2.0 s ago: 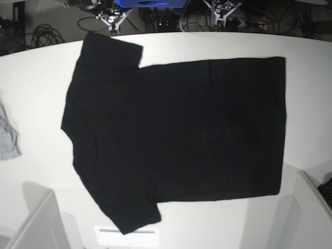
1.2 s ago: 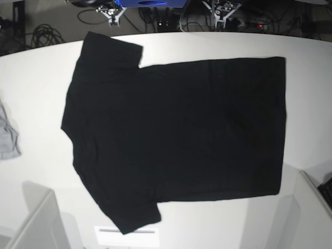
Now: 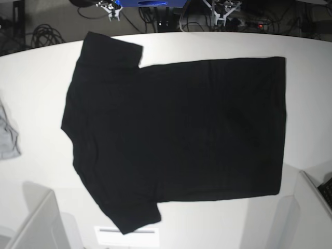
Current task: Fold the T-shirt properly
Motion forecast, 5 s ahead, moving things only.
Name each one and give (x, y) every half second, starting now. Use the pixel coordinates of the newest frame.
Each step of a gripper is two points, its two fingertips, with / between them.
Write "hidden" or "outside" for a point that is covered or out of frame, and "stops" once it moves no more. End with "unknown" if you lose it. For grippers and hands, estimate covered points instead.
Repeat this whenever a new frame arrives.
robot's left gripper: (226, 5)/(208, 3) (220, 4)/(220, 4) outside outside (269, 9)/(269, 9) (266, 16)/(266, 16) (283, 39)/(283, 39) (298, 52)/(298, 52) (308, 55)/(286, 55) (302, 61)/(287, 64) (307, 61)/(291, 65)
robot's right gripper: outside (116, 2)/(116, 2) outside outside outside outside (62, 30)/(62, 30) (66, 62)/(56, 55) (74, 77)/(68, 69) (71, 71)/(65, 62) (91, 68)/(83, 61)

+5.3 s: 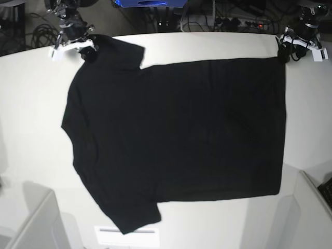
black T-shirt: (172, 132) (172, 132) (172, 132) (173, 130) (174, 124) (176, 118) (176, 117) (177, 121) (178, 127) (178, 135) (179, 140)
robot's left gripper: (297, 59)/(282, 63) (293, 65)/(280, 71) (284, 72)/(272, 78) (277, 71)/(273, 73) (278, 68)/(277, 68) (282, 60)/(281, 60) (283, 66)/(282, 66) (280, 77)/(279, 77) (283, 87)/(282, 87) (287, 92)/(286, 93) (291, 100)/(290, 100)
robot's right gripper: (88, 61)/(88, 61) (90, 61)/(90, 61) (91, 62)/(90, 62) (91, 62)/(90, 62) (83, 58)/(82, 57) (84, 52)/(83, 52) (84, 66)/(84, 65) (87, 83)/(86, 83) (81, 103)/(81, 102) (81, 108)/(81, 108) (83, 122)/(83, 122)

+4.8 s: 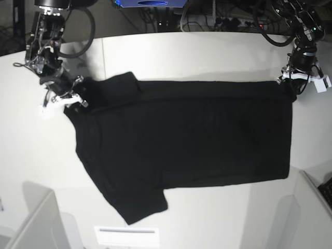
robot's left gripper: (291, 97)/(290, 97) (294, 103)/(293, 104) (292, 105)/(292, 106) (293, 112)/(292, 112) (292, 115)/(291, 116) (294, 105)/(286, 115) (327, 92)/(315, 106) (324, 64)/(313, 76) (320, 66)/(308, 77) (309, 87)/(295, 98) (297, 95)/(285, 105)
robot's right gripper: (84, 115)/(83, 114) (88, 127)/(88, 127) (89, 137)/(89, 137) (88, 139)/(87, 138) (97, 139)/(96, 139) (99, 140)/(94, 134) (53, 115)/(49, 106) (70, 95)/(67, 84) (73, 103)/(70, 91) (75, 110)/(73, 98) (73, 110)/(71, 99)

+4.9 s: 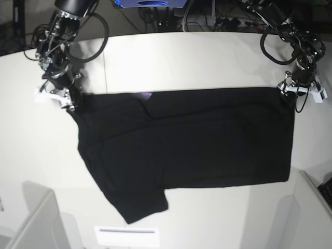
black T-shirt: (179, 144) (179, 144) (183, 135) (182, 119) (182, 103) (183, 98) stops
robot's left gripper: (297, 94)/(284, 105) (290, 97)/(289, 97) (297, 88)/(296, 88) (299, 76)/(299, 77) (298, 60)/(297, 61) (299, 53)/(298, 53) (300, 53)/(299, 54) (328, 50)/(310, 58) outside/(329, 74) (317, 85)/(317, 85) (319, 84)/(318, 84)
robot's right gripper: (74, 111)/(71, 99) (71, 104)/(70, 101) (70, 97)/(70, 96) (65, 80)/(65, 79) (66, 60)/(66, 59) (67, 54)/(67, 53) (68, 51)/(67, 50) (59, 62)/(55, 55) (47, 94)/(40, 83) (82, 151)/(73, 141) (98, 172)/(87, 165)

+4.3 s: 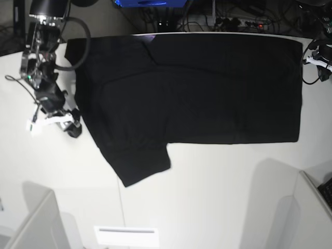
robot's left gripper: (322, 81)/(322, 81) (319, 85)/(319, 85) (321, 86)/(321, 86) (321, 86)/(321, 86) (326, 97)/(314, 101) (312, 128)/(294, 134) (311, 121)/(292, 126) (312, 120)/(293, 124) (312, 120)/(293, 124) (312, 119)/(293, 123) (312, 117)/(292, 121)
robot's right gripper: (72, 136)/(63, 127) (91, 168)/(81, 159) (106, 166)/(93, 161) (116, 164)/(106, 161) (110, 159)/(110, 159) stops

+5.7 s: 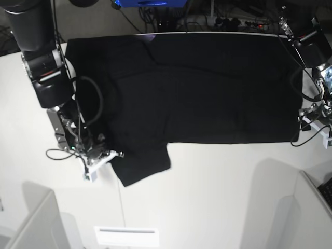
black T-shirt: (183, 96) (183, 96) (183, 96) (183, 96) (183, 96) (182, 95) (182, 95) (182, 94) (181, 90) (182, 82) (182, 74)
robot's left gripper: (323, 126)/(303, 129) (309, 134)/(289, 136) (306, 136)/(287, 141) (305, 137)/(287, 141) (293, 140)/(293, 140) (285, 141)/(284, 141) (286, 135)/(285, 135) (296, 133)/(296, 133) (304, 127)/(303, 127) (305, 116)/(304, 116) (309, 102)/(308, 101)
robot's right gripper: (111, 159)/(110, 159) (111, 159)/(111, 159) (111, 159)/(111, 159) (111, 159)/(111, 159) (111, 158)/(111, 158) (104, 158)/(104, 158) (106, 156)/(106, 156) (105, 156)/(105, 156) (100, 151)/(100, 151) (92, 137)/(91, 137) (85, 129)/(85, 129)

